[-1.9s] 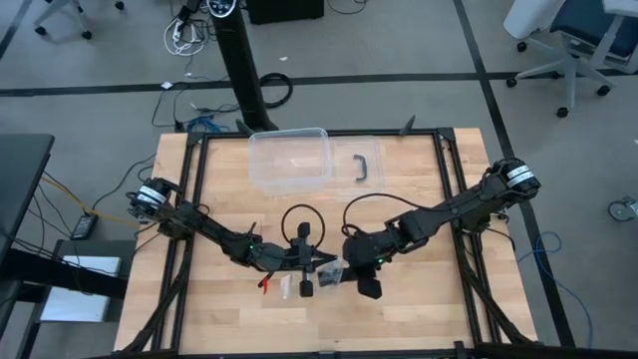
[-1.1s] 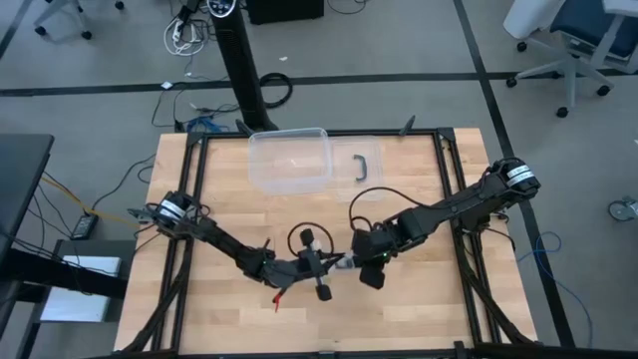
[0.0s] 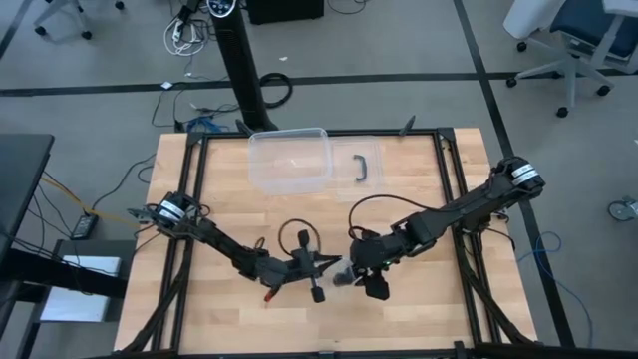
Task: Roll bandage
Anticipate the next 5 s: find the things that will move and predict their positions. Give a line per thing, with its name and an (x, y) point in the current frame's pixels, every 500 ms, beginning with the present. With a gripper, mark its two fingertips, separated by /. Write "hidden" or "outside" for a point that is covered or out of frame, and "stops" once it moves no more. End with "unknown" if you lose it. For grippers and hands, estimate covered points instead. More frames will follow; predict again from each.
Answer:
black rolled bandage: (343, 278) (344, 261) (345, 262) (345, 262) (344, 264) (344, 263) (344, 261) (344, 258) (341, 257) (339, 258) (330, 255)
clear plastic zip bag: (339, 273) (340, 263) (341, 263) (341, 263) (340, 265) (341, 263) (343, 261) (343, 257) (343, 255) (341, 256) (330, 255)
robot's left gripper: (342, 257)/(342, 257) (326, 253)/(326, 253) (324, 255)/(324, 255) (324, 256)/(324, 256) (323, 256)/(323, 256) (322, 255)/(323, 255) (322, 255)/(322, 255) (318, 254)/(318, 254) (322, 255)/(322, 255) (314, 250)/(314, 250) (314, 250)/(314, 250)
robot's right gripper: (356, 285)/(355, 267) (370, 267)/(370, 248) (366, 277)/(366, 266) (363, 278)/(363, 267) (365, 273)/(365, 261) (360, 272)/(359, 265) (358, 266)/(358, 266) (365, 261)/(365, 261) (363, 256)/(363, 256) (370, 257)/(370, 257) (367, 254)/(367, 243)

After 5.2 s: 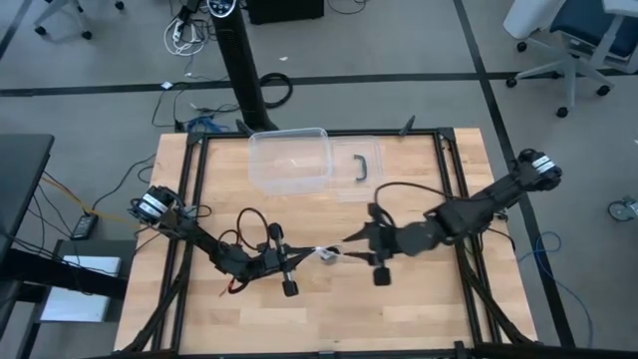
robot's left gripper: (314, 249)/(314, 249) (317, 246)/(317, 246) (317, 246)/(317, 246) (318, 247)/(318, 247) (318, 246)/(318, 246) (317, 245)/(317, 245) (321, 253)/(321, 254) (324, 246)/(326, 255) (328, 251)/(329, 261) (330, 256)/(330, 256) (330, 253)/(330, 253)
robot's right gripper: (345, 254)/(345, 242) (325, 252)/(324, 243) (322, 250)/(322, 242) (322, 250)/(322, 246) (322, 249)/(322, 246) (327, 250)/(327, 249) (333, 250)/(333, 249) (333, 253)/(333, 252) (333, 254)/(333, 254) stops

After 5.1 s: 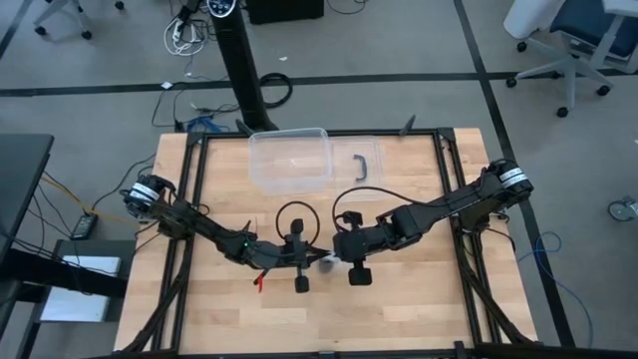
robot's left gripper: (330, 253)/(330, 253) (330, 254)/(330, 254) (330, 255)/(330, 255) (331, 255)/(331, 255) (330, 254)/(330, 255) (330, 253)/(330, 253) (330, 253)/(330, 253) (330, 257)/(330, 257) (330, 257)/(330, 257) (331, 263)/(331, 265) (338, 264)/(337, 267)
robot's right gripper: (338, 257)/(338, 256) (344, 260)/(344, 257) (336, 260)/(336, 249) (334, 259)/(334, 256) (335, 256)/(335, 255) (343, 258)/(343, 257) (349, 261)/(349, 258) (336, 262)/(337, 252) (333, 260)/(333, 259) (337, 267)/(337, 267) (343, 271)/(343, 271)

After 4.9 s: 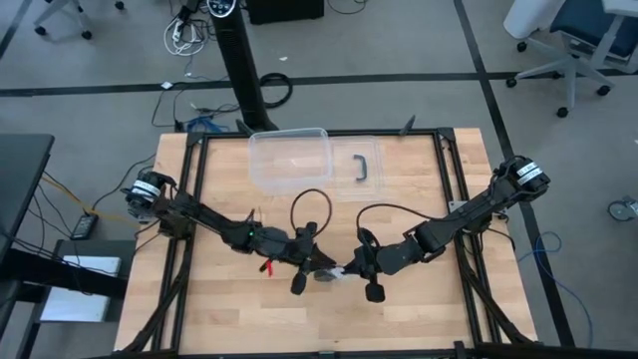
black rolled bandage: (326, 275) (327, 275) (327, 275) (328, 275) (329, 275) (330, 274) (332, 273) (337, 276) stops
robot's left gripper: (335, 263)/(335, 266) (341, 267)/(341, 270) (337, 269)/(336, 275) (338, 263)/(337, 270) (340, 263)/(339, 269) (340, 264)/(340, 267) (342, 266)/(342, 266) (341, 261)/(341, 261) (342, 260)/(342, 260) (343, 257)/(343, 257) (347, 252)/(347, 252)
robot's right gripper: (342, 272)/(342, 271) (343, 271)/(343, 271) (344, 270)/(344, 270) (344, 270)/(344, 270) (344, 270)/(344, 270) (344, 270)/(344, 270) (345, 270)/(345, 270) (349, 264)/(349, 254) (345, 265)/(345, 260) (346, 261)/(346, 260) (352, 264)/(352, 263)

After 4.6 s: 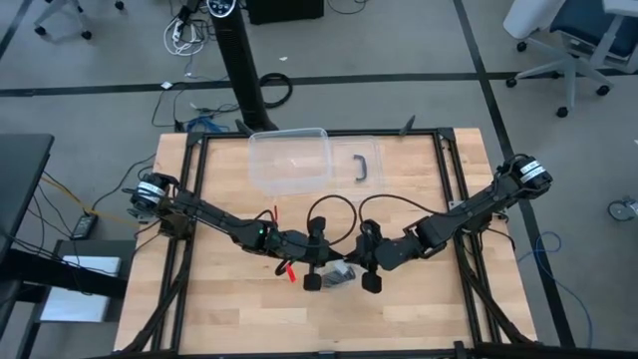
black rolled bandage: (338, 277) (338, 280) (338, 283) (339, 284) (340, 284) (342, 281) (344, 278) (345, 276) (347, 275) (344, 263) (340, 273)
clear plastic zip bag: (338, 274) (338, 276) (338, 278) (339, 279) (340, 279) (341, 276) (342, 273) (343, 270) (344, 269) (344, 261) (340, 271)
robot's left gripper: (344, 256)/(344, 256) (346, 253)/(346, 253) (342, 261)/(341, 268) (347, 263)/(346, 271) (349, 262)/(349, 262) (350, 258)/(350, 258) (350, 252)/(350, 252) (349, 251)/(349, 251) (349, 250)/(349, 250) (349, 249)/(349, 249) (347, 260)/(347, 260)
robot's right gripper: (346, 261)/(346, 260) (352, 264)/(352, 263) (350, 267)/(350, 267) (349, 268)/(349, 267) (351, 268)/(351, 267) (356, 271)/(356, 270) (362, 278)/(362, 278) (370, 281)/(370, 280) (377, 284)/(377, 283) (380, 286)/(380, 281) (372, 277)/(374, 262)

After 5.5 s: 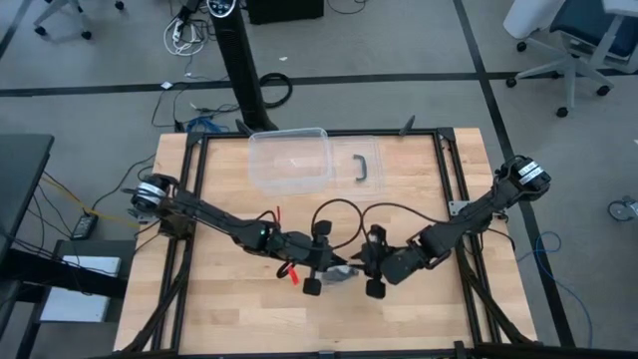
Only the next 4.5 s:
black rolled bandage: (339, 275) (336, 266) (332, 272) (316, 241) (307, 209) (299, 178) (296, 180) (295, 190) stops
clear plastic zip bag: (339, 273) (337, 265) (333, 269) (320, 237) (309, 204) (299, 171) (298, 174) (299, 185) stops
clear plastic box: (290, 162) (290, 162) (290, 162) (290, 162) (287, 162) (284, 163) (280, 175) (277, 189) stops
robot's left gripper: (346, 264)/(346, 264) (340, 259)/(340, 259) (336, 261)/(336, 270) (306, 251)/(307, 263) (290, 249)/(292, 260) (274, 244)/(274, 251) (274, 245)/(274, 253) (274, 245)/(274, 253) (274, 242)/(275, 249) (273, 235)/(274, 240)
robot's right gripper: (351, 267)/(352, 258) (347, 264)/(347, 264) (345, 265)/(345, 265) (339, 236)/(339, 236) (314, 159)/(314, 159) (306, 156)/(306, 156) (297, 164)/(297, 164) (300, 172)/(301, 167) (312, 181)/(312, 175) (315, 181)/(316, 177)

